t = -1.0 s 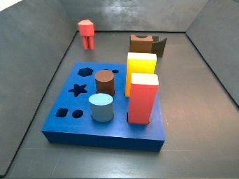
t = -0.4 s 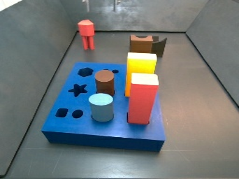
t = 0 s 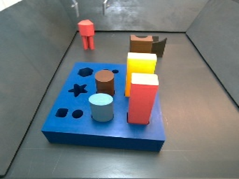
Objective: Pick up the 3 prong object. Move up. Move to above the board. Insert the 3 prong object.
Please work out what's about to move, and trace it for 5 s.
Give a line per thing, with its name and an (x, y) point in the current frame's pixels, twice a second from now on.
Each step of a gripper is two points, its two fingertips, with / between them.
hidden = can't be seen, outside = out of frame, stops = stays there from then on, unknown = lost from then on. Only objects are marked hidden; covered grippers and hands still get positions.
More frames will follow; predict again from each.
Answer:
red three-prong object: (87, 34) (87, 34) (87, 34) (87, 34) (88, 34) (88, 32) (89, 26) (89, 14) (89, 6) (95, 3) (105, 2)
gripper: (103, 16)/(80, 18) (93, 23)/(71, 27) (97, 28)/(76, 32) (93, 30)/(81, 32) (92, 31)/(83, 32) (94, 31)/(84, 32) (93, 22)/(83, 24) (94, 8)/(83, 9) outside outside outside

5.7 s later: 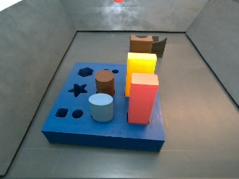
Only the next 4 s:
red three-prong object: (118, 1) (109, 4) (107, 16) (109, 33) (111, 51) (110, 52) (110, 53) (109, 58) (108, 67)
gripper: outside outside (115, 7)/(98, 4) (120, 33)/(107, 29) (117, 49)/(105, 45) (115, 52)/(104, 47) (114, 53)/(102, 49) (116, 56)/(105, 51) (114, 67)/(103, 63)

